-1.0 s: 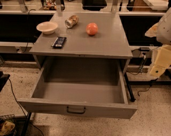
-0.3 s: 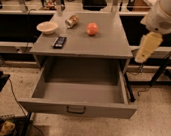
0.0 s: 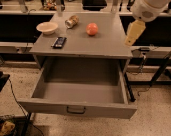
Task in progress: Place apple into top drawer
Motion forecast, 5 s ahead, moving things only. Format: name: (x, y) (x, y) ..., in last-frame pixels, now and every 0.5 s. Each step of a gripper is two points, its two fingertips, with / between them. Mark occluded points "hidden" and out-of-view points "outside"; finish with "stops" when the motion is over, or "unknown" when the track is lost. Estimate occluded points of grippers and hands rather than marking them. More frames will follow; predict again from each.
red apple: (92, 29) (92, 29) (92, 29) (92, 29) (92, 29) (92, 29) (91, 29) (89, 29) (88, 29) (84, 27) (80, 30)
robot gripper with yellow fingers: (128, 45)/(134, 9) (113, 38)/(124, 8) (104, 40)/(116, 12) (99, 40)/(111, 15) (92, 38)/(106, 16) (85, 36)/(101, 18) (83, 35)/(96, 20) (83, 34)/(92, 23) (83, 33)/(87, 25) (79, 31)/(84, 23) (77, 36)/(81, 26)

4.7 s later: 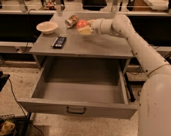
red apple: (83, 26) (79, 33) (81, 43) (85, 52) (87, 59) (89, 67) (92, 76) (94, 79) (94, 80) (94, 80) (93, 78)
robot gripper with yellow fingers: (78, 31)/(83, 22) (76, 39)/(79, 28) (79, 50)/(81, 37) (83, 59)/(85, 46) (85, 67)/(87, 54) (86, 74)/(88, 61) (89, 82)/(92, 71) (90, 85)/(93, 74) (90, 86)/(93, 75) (90, 86)/(93, 75) (90, 84)/(92, 73)

